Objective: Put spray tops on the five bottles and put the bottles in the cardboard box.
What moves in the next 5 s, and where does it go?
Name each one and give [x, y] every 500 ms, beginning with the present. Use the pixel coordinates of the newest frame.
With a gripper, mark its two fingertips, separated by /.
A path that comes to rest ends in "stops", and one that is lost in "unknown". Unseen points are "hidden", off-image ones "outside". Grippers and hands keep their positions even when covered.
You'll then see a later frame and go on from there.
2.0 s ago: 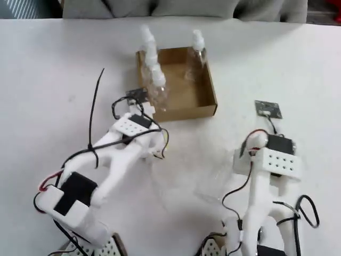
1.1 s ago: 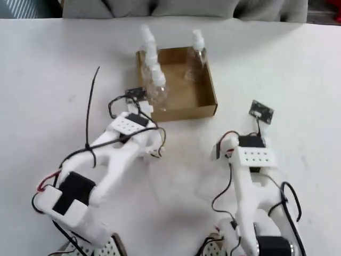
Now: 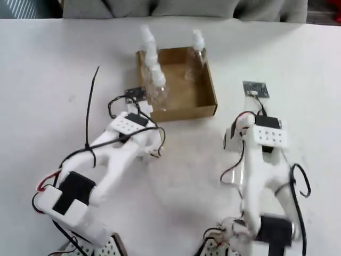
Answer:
clear plastic bottle: [240, 170] [239, 146] [235, 123] [223, 117] [204, 131] [185, 146] [183, 148] stops
white spray top: [149, 158] [149, 158] [146, 159] [146, 138] [151, 91] [156, 44] [178, 57] [186, 68] [186, 89] [181, 104] [183, 116]
left gripper: [145, 152]/[154, 152] [145, 152]/[154, 152] [142, 152]/[151, 153] [141, 130]/[153, 132] [144, 82]/[164, 84] [147, 35]/[174, 37] [170, 48]/[195, 54] [180, 61]/[201, 67] [179, 86]/[198, 90] [176, 98]/[194, 103] [178, 108]/[197, 115]
right gripper: [229, 149]/[253, 152] [223, 127]/[249, 126] [218, 107]/[245, 104] [207, 105]/[233, 100] [187, 122]/[211, 114] [167, 139]/[189, 128] [164, 141]/[186, 130] stops

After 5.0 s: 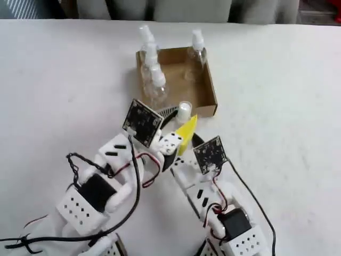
clear plastic bottle: [183, 148] [183, 148] [183, 148] [190, 144] [206, 137] [210, 124] [193, 127] [194, 128] [194, 130] [197, 128] [198, 128]
white spray top: [183, 116] [183, 118] [181, 123] [190, 120] [208, 112] [221, 105] [204, 109] [206, 113] [207, 117] [212, 118] [213, 118]
left gripper: [178, 108]/[197, 115] [178, 110]/[197, 117] [176, 114]/[209, 134] [168, 116]/[207, 146] [164, 129]/[174, 136] [186, 157]/[189, 159] [190, 162]/[193, 164] [193, 156]/[196, 159] [194, 153]/[198, 157] [189, 145]/[194, 148] [186, 142]/[192, 146]
right gripper: [164, 141]/[186, 130] [164, 141]/[186, 130] [164, 141]/[187, 130] [174, 134]/[199, 126] [190, 123]/[216, 119] [196, 111]/[226, 111] [178, 118]/[210, 114] [180, 118]/[213, 116] [180, 120]/[213, 119] [182, 118]/[216, 121] [183, 118]/[218, 121]

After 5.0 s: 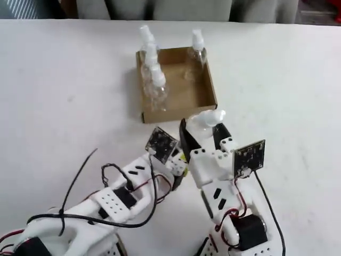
clear plastic bottle: [198, 128] [199, 127] [203, 119] [205, 106] [205, 85] [205, 81] [202, 85] [202, 86] [203, 87] stops
white spray top: [213, 118] [216, 117] [219, 108] [218, 93] [214, 69] [212, 62] [208, 63] [209, 64] [214, 67] [216, 68] [216, 70]
left gripper: [186, 142]/[192, 146] [184, 138]/[190, 141] [186, 144]/[190, 147] [176, 147]/[179, 149] [147, 144]/[151, 145] [141, 142]/[144, 143] [141, 142]/[144, 143] stops
right gripper: [183, 118]/[218, 121] [187, 116]/[222, 121] [192, 108]/[225, 110] [194, 94]/[225, 95] [194, 74]/[221, 74] [195, 70]/[219, 69] [192, 75]/[217, 73] [193, 76]/[217, 74] stops

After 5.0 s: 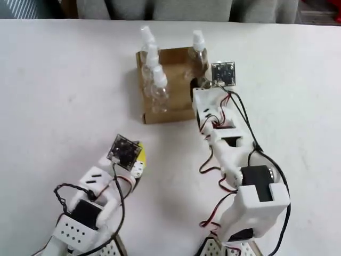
white spray top: [216, 70] [202, 69] [203, 72] [205, 76] hidden hidden hidden hidden hidden [204, 76] [204, 76]
right gripper: [194, 77]/[218, 76] [190, 80]/[212, 74] [190, 80]/[216, 75] [192, 79]/[223, 75] [194, 74]/[226, 70] [194, 73]/[227, 68] [196, 70]/[229, 65] [197, 65]/[230, 61] [200, 55]/[230, 51] [205, 39]/[230, 36] [230, 25]/[245, 24]

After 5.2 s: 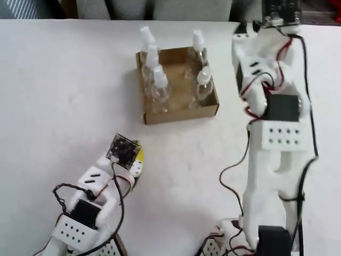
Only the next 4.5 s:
left gripper: [136, 140]/[140, 141] [126, 138]/[129, 140] [115, 139]/[119, 140] [107, 141]/[111, 142] [107, 143]/[111, 144] [107, 144]/[111, 145] [107, 154]/[111, 155] [108, 166]/[112, 167] stops
right gripper: [245, 21]/[254, 21] [249, 75]/[256, 75] [248, 106]/[254, 107] [243, 131]/[249, 131] [231, 133]/[237, 133] [226, 144]/[232, 144] [224, 156]/[230, 156] [222, 167]/[228, 167] stops

